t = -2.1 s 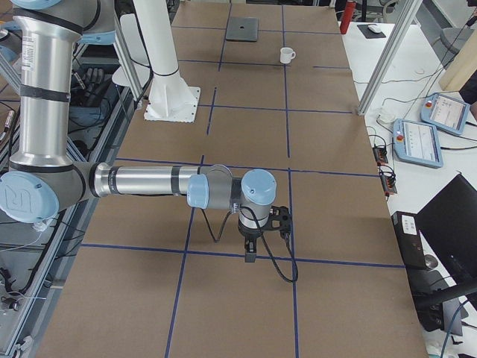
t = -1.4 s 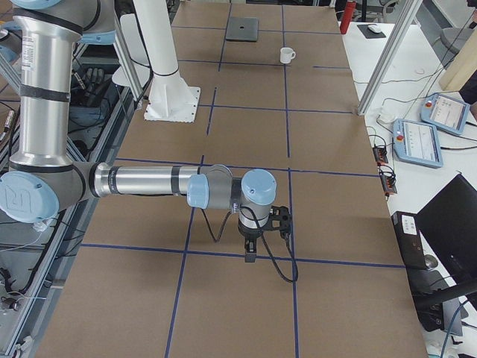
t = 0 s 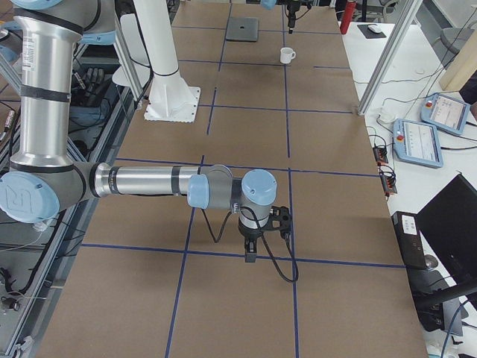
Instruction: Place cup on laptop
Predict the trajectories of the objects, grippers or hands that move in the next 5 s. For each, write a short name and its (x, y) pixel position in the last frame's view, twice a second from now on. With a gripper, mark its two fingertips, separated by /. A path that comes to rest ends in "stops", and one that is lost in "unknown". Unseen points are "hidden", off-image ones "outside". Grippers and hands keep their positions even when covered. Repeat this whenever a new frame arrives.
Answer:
white mug: (287, 55) (287, 55) (287, 55) (285, 51) (282, 45) (280, 39) (264, 31) (247, 24) stops
robot's left gripper: (290, 31)/(292, 37) (296, 44)/(301, 50) (292, 53)/(296, 61) (292, 55)/(295, 62) (295, 57)/(295, 58) (289, 42)/(289, 43) (260, 27)/(260, 28) (248, 24)/(248, 25) (248, 25)/(248, 26) stops

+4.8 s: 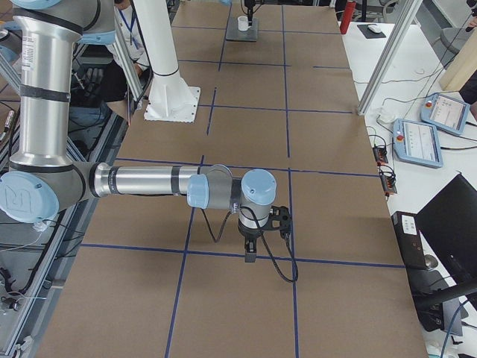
robot's left gripper: (251, 27)/(251, 28) (253, 21)/(252, 26) (261, 6)/(260, 13) outside outside outside outside outside stops

